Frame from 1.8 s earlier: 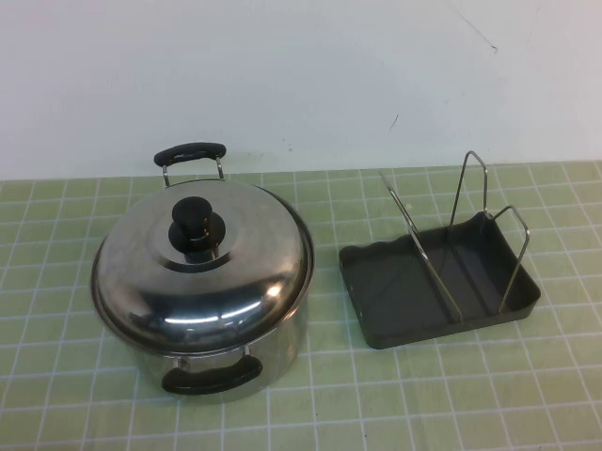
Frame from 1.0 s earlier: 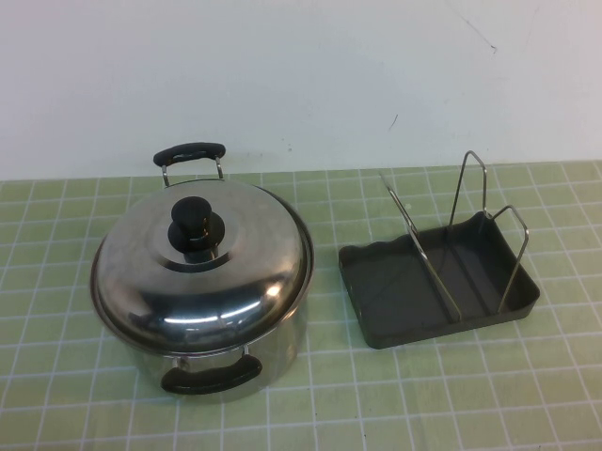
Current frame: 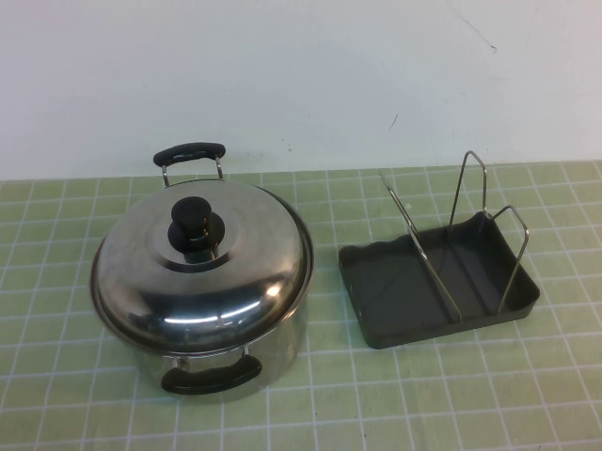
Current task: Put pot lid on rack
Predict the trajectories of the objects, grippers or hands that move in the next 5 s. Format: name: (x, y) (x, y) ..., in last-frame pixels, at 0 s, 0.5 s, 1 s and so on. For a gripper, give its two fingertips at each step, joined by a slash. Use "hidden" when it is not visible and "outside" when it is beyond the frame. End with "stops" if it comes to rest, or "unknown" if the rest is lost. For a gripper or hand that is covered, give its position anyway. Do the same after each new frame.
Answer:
steel pot lid with black knob: (200, 265) (200, 265) (200, 265) (200, 265) (200, 265) (202, 232) (218, 193) (276, 220) (279, 230) (282, 241) (292, 244)
robot's left gripper: outside outside outside (72, 178)/(130, 188) (149, 174)/(209, 186) (172, 173)/(200, 179) (119, 83)/(146, 83) (189, 96)/(205, 96) (213, 121)/(230, 124) (225, 133)/(243, 138) (212, 120)/(229, 123)
robot's right gripper: outside outside outside outside outside outside outside outside outside (477, 212)/(479, 233) (373, 190)/(381, 214)

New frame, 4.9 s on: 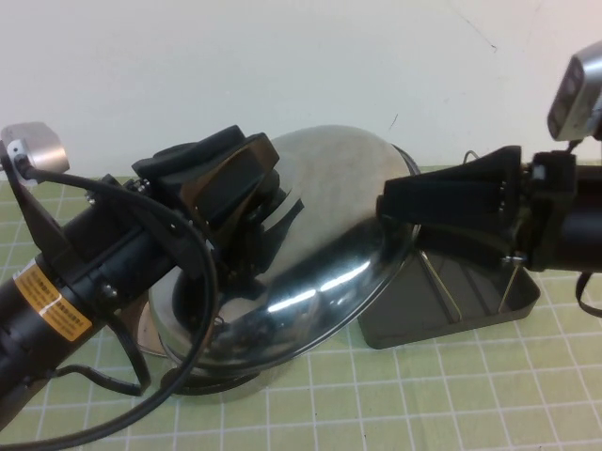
steel pot lid with black knob: (285, 249) (320, 225) (354, 201) (389, 171) (417, 151) (427, 182) (445, 207) (455, 211) stops
robot's left gripper: (213, 121)/(230, 124) (215, 126)/(233, 130) (202, 113)/(231, 118) (114, 108)/(116, 108) (103, 156)/(104, 156) (113, 172)/(113, 172) (97, 179)/(97, 179) outside outside outside outside
robot's right gripper: (387, 197)/(392, 222) (351, 154)/(356, 166) (352, 173)/(353, 174) (370, 67)/(370, 67) (386, 126)/(387, 126) (386, 146)/(389, 145) (439, 138)/(451, 136) outside outside outside outside

